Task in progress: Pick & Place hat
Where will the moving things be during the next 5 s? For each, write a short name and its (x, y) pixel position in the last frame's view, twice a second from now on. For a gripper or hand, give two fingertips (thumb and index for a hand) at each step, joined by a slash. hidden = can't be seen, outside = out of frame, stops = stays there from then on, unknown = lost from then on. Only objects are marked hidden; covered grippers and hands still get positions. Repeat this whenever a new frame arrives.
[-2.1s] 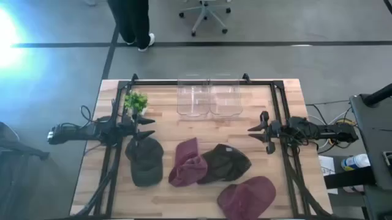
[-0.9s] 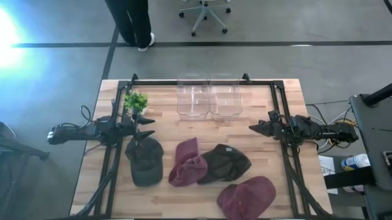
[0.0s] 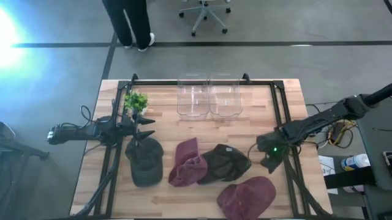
maroon baseball cap: (246, 199) (246, 199) (244, 202) (242, 204) (241, 207) (235, 193) (220, 160) (212, 139) (205, 127) (202, 128) (200, 138)
robot's left gripper: (156, 123)/(157, 132) (156, 123)/(157, 132) (156, 123)/(157, 132) (156, 123)/(157, 132) (156, 123)/(157, 132) (156, 123)/(157, 132) (156, 123)/(157, 132) (146, 107)/(142, 111) (143, 105)/(137, 107) (145, 105)/(140, 106) (173, 119)/(173, 126)
robot's right gripper: (271, 175)/(274, 171) (266, 186)/(269, 180) (263, 192)/(265, 188) (260, 196)/(260, 192) (256, 199)/(256, 198) (253, 188)/(253, 188) (247, 161)/(247, 161) (232, 143)/(232, 142) (226, 124)/(225, 124) (224, 129)/(224, 129) (222, 140)/(222, 140)

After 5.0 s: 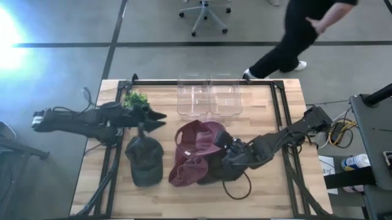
maroon baseball cap: (200, 138) (201, 134) (203, 130) (204, 128) (203, 129) (203, 132) (204, 134) (203, 134) (199, 130) (195, 126) (193, 118)
robot's left gripper: (173, 119)/(173, 126) (200, 130)/(200, 139) (205, 127)/(206, 137) (169, 112)/(173, 121) (183, 126)/(186, 133) (204, 132)/(206, 141) (210, 133)/(212, 142) (206, 129)/(207, 139) (200, 130)/(201, 139) (198, 115)/(200, 126) (152, 88)/(159, 96)
robot's right gripper: (222, 140)/(222, 140) (219, 137)/(219, 137) (224, 134)/(224, 134) (226, 133)/(226, 133) (226, 135)/(226, 135) (221, 138)/(221, 138) (218, 141)/(218, 141) (218, 141)/(218, 141) (218, 142)/(218, 142) (208, 140)/(208, 140) (209, 130)/(209, 130)

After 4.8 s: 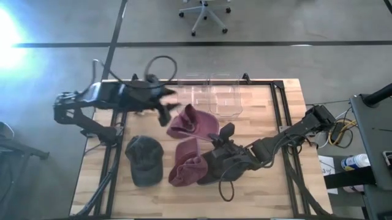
maroon baseball cap: (193, 123) (193, 109) (192, 107) (191, 108) (192, 109) (192, 111) (191, 115) (189, 120) (183, 127) (183, 129) (188, 116)
robot's left gripper: (172, 90)/(177, 100) (154, 103)/(160, 112) (161, 103)/(167, 113) (168, 101)/(173, 112) (175, 114)/(177, 126) (177, 116)/(178, 125) (181, 119)/(181, 121) (177, 121)/(177, 123) (175, 119)/(175, 121) (178, 119)/(179, 120) (180, 103)/(180, 104)
robot's right gripper: (208, 134)/(208, 134) (208, 124)/(209, 124) (209, 124)/(209, 123) (209, 123)/(210, 123) (210, 121)/(210, 121) (210, 122)/(210, 122) (209, 125)/(210, 124) (212, 128)/(214, 122) (219, 127)/(222, 120) (225, 124)/(228, 118) (231, 123)/(234, 118)

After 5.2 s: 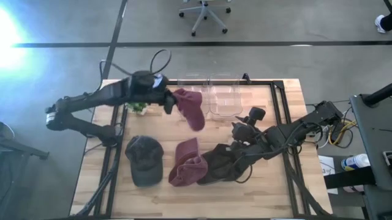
maroon baseball cap: (190, 108) (191, 94) (195, 87) (193, 90) stops
hand on the left: outside outside outside outside outside outside outside outside (164, 218)/(159, 212) (168, 213)/(163, 207) (172, 208)/(167, 202)
robot's left gripper: (184, 97)/(185, 98) (187, 86)/(187, 87) (187, 70)/(187, 71) (183, 80)/(183, 81) (187, 88)/(188, 89) (191, 83)/(192, 84) (193, 76)/(196, 79) (187, 68)/(189, 73) (189, 72)/(191, 77) (192, 77)/(194, 82) (191, 75)/(192, 80)
robot's right gripper: (233, 122)/(236, 117) (235, 126)/(238, 121) (242, 124)/(245, 119) (247, 119)/(250, 115) (248, 119)/(251, 114) (248, 119)/(251, 115) (234, 113)/(238, 109) (226, 98)/(228, 94) (221, 89)/(223, 84) stops

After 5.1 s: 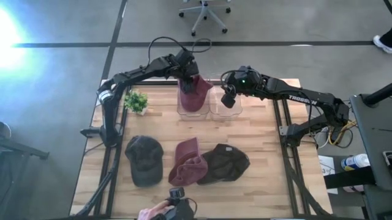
hand on the left: (173, 207)/(168, 201) (171, 210)/(166, 205) (168, 213)/(165, 208) (167, 215)/(164, 210) (166, 215)/(163, 210) (164, 212)/(158, 207) (161, 213)/(156, 208) (158, 216)/(154, 211) (154, 217)/(151, 212) (151, 218)/(147, 212) (149, 218)/(144, 213)
robot's left gripper: (192, 74)/(193, 78) (192, 79)/(193, 82) (188, 81)/(188, 82) (188, 81)/(188, 83) (187, 82)/(188, 84) (185, 75)/(185, 78) (185, 81)/(186, 84) (188, 80)/(189, 84) (181, 82)/(182, 85) (190, 85)/(191, 88) (186, 76)/(188, 79)
robot's right gripper: (221, 88)/(224, 83) (222, 90)/(224, 86) (214, 93)/(216, 90) (203, 88)/(203, 88) (198, 93)/(199, 93) (200, 93)/(200, 93) (200, 87)/(200, 87) (200, 89)/(200, 89) (194, 91)/(194, 91) (196, 95)/(196, 95) (196, 90)/(196, 90)

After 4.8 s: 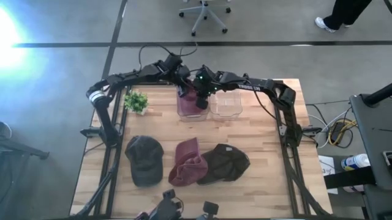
crumpled maroon baseball cap: (187, 164) (187, 164) (187, 164) (187, 164) (187, 164) (187, 164) (187, 164) (187, 164) (187, 164) (187, 164) (178, 150)
robot's left gripper: (189, 81)/(190, 84) (183, 92)/(183, 94) (178, 111)/(179, 114) (179, 110)/(179, 113) (180, 107)/(181, 110) (172, 117)/(172, 120) (167, 141)/(167, 145) (162, 146)/(163, 150) (160, 138)/(161, 141) stops
robot's right gripper: (196, 95)/(196, 95) (195, 96)/(195, 96) (194, 106)/(194, 106) (192, 99)/(192, 99) (191, 90)/(191, 90) (207, 103)/(207, 103) (208, 129)/(206, 125) (205, 145)/(200, 141) (203, 152)/(197, 149) (198, 153)/(193, 151) (193, 149)/(193, 148)

